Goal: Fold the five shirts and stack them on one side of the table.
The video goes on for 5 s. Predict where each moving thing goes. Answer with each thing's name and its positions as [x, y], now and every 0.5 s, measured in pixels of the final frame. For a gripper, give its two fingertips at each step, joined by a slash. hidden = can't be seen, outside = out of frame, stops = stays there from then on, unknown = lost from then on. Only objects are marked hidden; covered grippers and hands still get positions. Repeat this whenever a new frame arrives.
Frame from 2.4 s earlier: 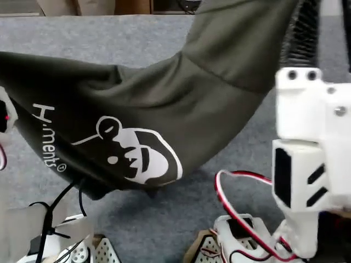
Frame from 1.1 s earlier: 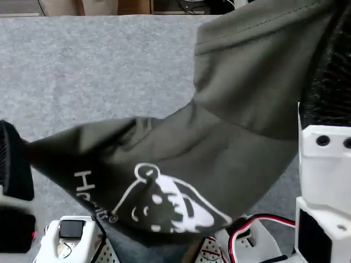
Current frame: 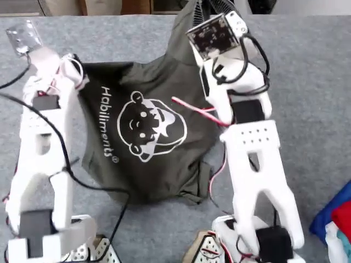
dark olive printed T-shirt: [156, 121] [144, 118] [140, 130] [140, 147] [142, 151] [151, 155] [147, 163] stops
left gripper: [76, 61]/[80, 63] [47, 74]/[50, 76] [50, 110]/[54, 111] [39, 133]/[43, 133] [30, 144]/[33, 144] [63, 173]/[67, 173] [66, 184]/[94, 169] [72, 188]/[99, 180] [77, 182]/[101, 173] [81, 177]/[97, 172] [85, 172]/[92, 170]
right gripper: [199, 2]/[203, 1] [191, 0]/[196, 0] [197, 44]/[202, 42] [207, 96]/[212, 94] [218, 106]/[222, 105] [214, 102]/[218, 100] [207, 131]/[212, 128] [204, 152]/[208, 149] [203, 155]/[208, 153] stops

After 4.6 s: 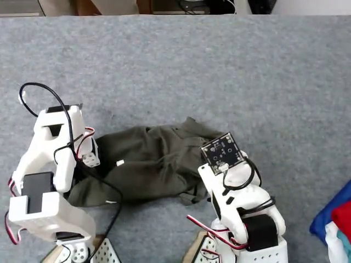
dark olive printed T-shirt: [147, 163] [147, 164] [148, 158] [145, 153] [145, 155] [145, 155] [145, 155] [145, 155] [147, 154] [149, 154] [149, 151]
left gripper: [81, 176]/[96, 173] [86, 171]/[91, 169] [82, 146]/[86, 145] [75, 119]/[79, 119] [76, 123]/[80, 122] [76, 123]/[80, 122] [76, 123]/[80, 122] [76, 123]/[80, 122] [75, 123]/[79, 122] [74, 123]/[78, 122] [70, 121]/[74, 121]
right gripper: [203, 155]/[208, 153] [203, 155]/[208, 153] [203, 155]/[208, 151] [203, 155]/[213, 140] [203, 152]/[226, 131] [216, 134]/[237, 124] [223, 118]/[243, 115] [211, 131]/[227, 128] [211, 136]/[222, 133] [218, 134]/[226, 132] [225, 125]/[229, 124]

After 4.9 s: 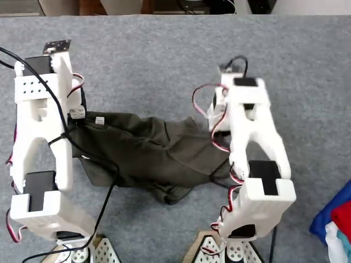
dark olive printed T-shirt: [151, 154] [145, 144] [143, 150] [143, 151] [142, 151] [140, 151] [140, 151] [140, 151] [140, 151] [138, 153] [138, 152]
left gripper: [73, 123]/[77, 122] [62, 121]/[66, 120] [67, 139]/[75, 136] [66, 147]/[91, 135] [62, 146]/[90, 133] [58, 153]/[74, 146] [58, 152]/[73, 144] [58, 151]/[71, 142] [50, 153]/[77, 134] [56, 156]/[70, 149] [54, 140]/[61, 135]
right gripper: [224, 133]/[228, 132] [221, 105]/[225, 105] [196, 119]/[200, 118] stops

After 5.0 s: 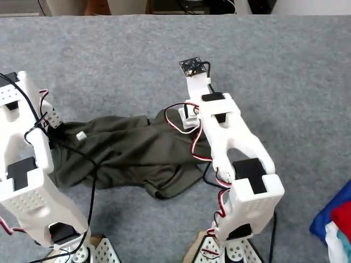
dark olive printed T-shirt: [138, 152] [138, 152] [138, 152] [136, 151] [136, 125] [149, 126] [162, 128] [171, 127] [164, 118] [157, 110] [160, 105]
left gripper: [54, 140]/[61, 135] [53, 140]/[73, 129] [53, 140]/[57, 138] [52, 118]/[56, 116] [36, 79]/[40, 78] [24, 76]/[29, 75] [13, 72]/[18, 72] [9, 66]/[15, 67] [38, 53]/[44, 53] [67, 39]/[72, 39] [72, 42]/[76, 42]
right gripper: [193, 119]/[197, 118] [193, 119]/[197, 118] [193, 119]/[197, 118] [193, 119]/[197, 118] [212, 59]/[216, 58] [246, 38]/[253, 37] [280, 17]/[290, 16] [298, 1]/[309, 1] [250, 7]/[258, 6] [202, 12]/[206, 10] [204, 10]/[208, 8]

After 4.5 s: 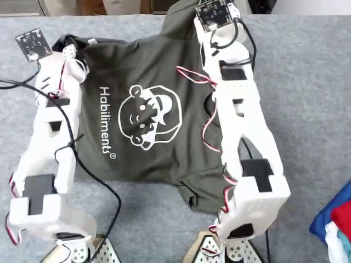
dark olive printed T-shirt: [157, 110] [160, 105] [162, 101] [164, 104] [166, 120] [167, 129] [166, 133] stops
left gripper: [67, 39]/[72, 39] [72, 42]/[76, 42] [76, 45]/[80, 44] [78, 58]/[81, 57] [78, 88]/[82, 87] [79, 116]/[82, 115] [76, 138]/[80, 137] [74, 148]/[80, 146] [73, 152]/[82, 148] [63, 142]/[85, 133] [76, 121]/[86, 118]
right gripper: [202, 12]/[206, 10] [204, 10]/[208, 8] [206, 7]/[210, 5] [212, 14]/[216, 13] [219, 57]/[223, 55] [229, 109]/[233, 108] [238, 140]/[242, 139] [239, 152]/[244, 150] [236, 160]/[244, 155] [223, 158]/[242, 147] [206, 136]/[235, 122]

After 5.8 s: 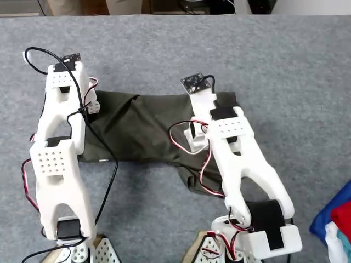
right gripper: [199, 146]/[221, 138] [198, 151]/[219, 144] [194, 142]/[211, 135] [192, 151]/[204, 146] [198, 170]/[210, 165] [200, 171]/[211, 166] [202, 172]/[212, 168] [205, 173]/[213, 169] [200, 162]/[209, 157] [198, 156]/[208, 151] [204, 174]/[215, 168]

